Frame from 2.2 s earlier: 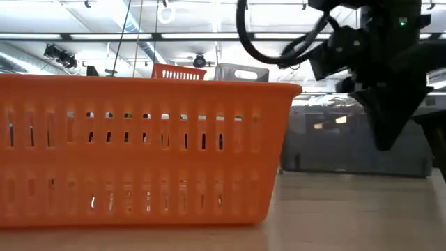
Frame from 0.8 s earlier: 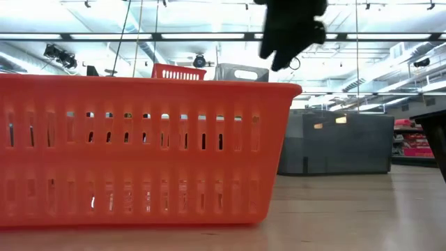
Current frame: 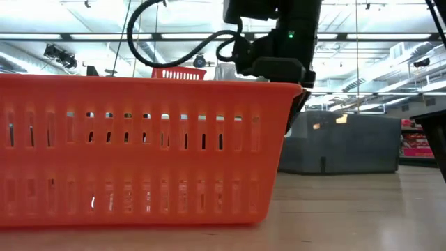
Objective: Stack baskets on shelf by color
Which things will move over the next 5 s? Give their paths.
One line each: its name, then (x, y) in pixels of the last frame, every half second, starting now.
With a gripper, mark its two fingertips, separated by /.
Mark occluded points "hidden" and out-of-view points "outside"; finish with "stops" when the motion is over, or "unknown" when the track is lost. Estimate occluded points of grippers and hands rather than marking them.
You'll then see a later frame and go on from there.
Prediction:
translucent gray bin: (338, 142) (317, 142) (364, 120) (323, 64) (298, 45) (262, 10) (236, 18) (229, 38) (232, 64) (236, 64) (238, 67)
robot's right gripper: (279, 136)/(284, 133) (323, 132)/(323, 132) (373, 107)/(372, 106) (331, 48)/(331, 48) (308, 29)/(308, 29) outside (253, 9)/(253, 9) (247, 33)/(247, 33) (253, 57)/(252, 57) (252, 55)/(251, 55) (251, 54)/(249, 53)

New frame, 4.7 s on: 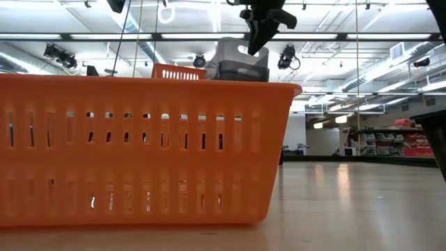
translucent gray bin: (237, 64) (238, 69) (238, 73) stops
robot's left gripper: outside outside outside (155, 7)/outside (150, 3)/outside (146, 13)/(142, 1) (111, 53)/(109, 43) (116, 104)/(109, 105) (89, 107)/(71, 108) (39, 100)/(13, 100) (25, 135)/outside
robot's right gripper: (252, 54)/(251, 54) (249, 53)/(246, 52) (251, 53)/(248, 53) (253, 25)/(251, 28) (302, 64)/(299, 68) (337, 142)/(332, 142) (334, 166)/(330, 163) (328, 166)/(325, 162) (351, 170)/(346, 166) stops

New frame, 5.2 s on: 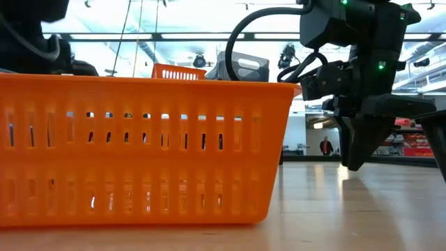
black slotted basket: hidden hidden hidden hidden hidden hidden hidden hidden (131, 20) (174, 0) (169, 0)
robot's left gripper: (34, 126)/(10, 128) (44, 137)/(21, 142) (48, 132)/(25, 136) (64, 127)/(44, 133) (69, 134)/(53, 138) (57, 144)/(55, 144) (93, 68)/(92, 68) (101, 2)/(100, 1) outside outside outside

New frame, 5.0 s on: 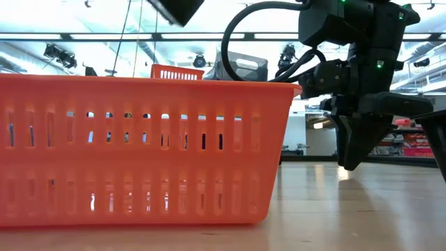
black slotted basket: (169, 0) (138, 37) (125, 45) (108, 55) (94, 63) (109, 57) (117, 61) (121, 68) (123, 73) stops
robot's left gripper: outside (131, 12)/(131, 12) (119, 21)/(119, 21) (106, 45)/(106, 45) (99, 48)/(99, 47) (109, 32)/(109, 32) (117, 47)/(117, 47) (122, 51)/(122, 51) (138, 22)/(138, 21) (169, 35)/(169, 33) (217, 63)/(217, 59)
robot's right gripper: (348, 169)/(343, 166) (349, 169)/(344, 166) (349, 169)/(344, 166) (349, 169)/(344, 166) (349, 169)/(343, 166) (349, 169)/(343, 166) (346, 169)/(340, 165) (344, 169)/(338, 165) (343, 169)/(337, 165) (332, 137)/(326, 136) (341, 45)/(338, 48)

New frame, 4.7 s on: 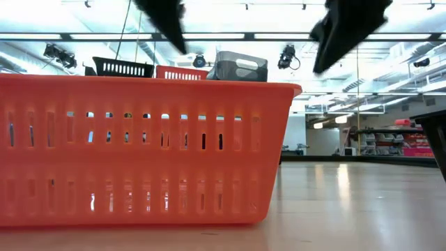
black slotted basket: hidden hidden hidden hidden hidden (199, 8) (175, 21) (130, 37) (125, 49) (127, 52) (128, 56)
robot's left gripper: (187, 52)/(187, 50) (218, 90)/(219, 86) (227, 135)/(230, 136) (221, 162)/(222, 166) (205, 124)/(205, 124) (191, 6)/(191, 6) (174, 29)/(174, 29) (127, 42)/(127, 42) (120, 57)/(120, 57) (123, 58)/(123, 58) (124, 58)/(124, 58)
robot's right gripper: (321, 75)/(316, 79) (345, 42)/(343, 45) (359, 69)/(355, 69) (365, 87)/(362, 87) (366, 93)/(362, 93) (365, 92)/(361, 92) stops

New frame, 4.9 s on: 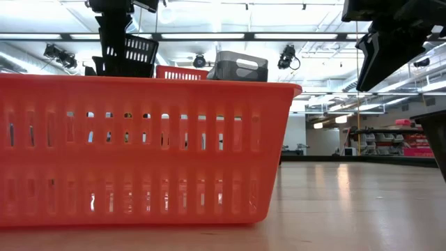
black slotted basket: (128, 54) (126, 61) (124, 67) (123, 70) stops
orange slotted basket: (132, 149) (132, 149) (132, 149) (132, 149) (132, 149) (132, 149) (132, 149) (132, 149) (147, 148) (215, 47) (198, 21)
robot's left gripper: (124, 58)/(124, 58) (124, 57)/(124, 58) (123, 57)/(124, 58) (118, 58)/(118, 57) (138, 25)/(136, 17) (129, 43)/(105, 41) (73, 69)/(22, 75) (65, 116)/(11, 126) (85, 165)/(47, 174) (168, 73)/(167, 73) (189, 20)/(188, 20)
robot's right gripper: (364, 90)/(360, 90) (363, 90)/(359, 90) (362, 89)/(358, 89) (362, 89)/(358, 89) (357, 85)/(352, 86) (351, 81)/(346, 82) stops

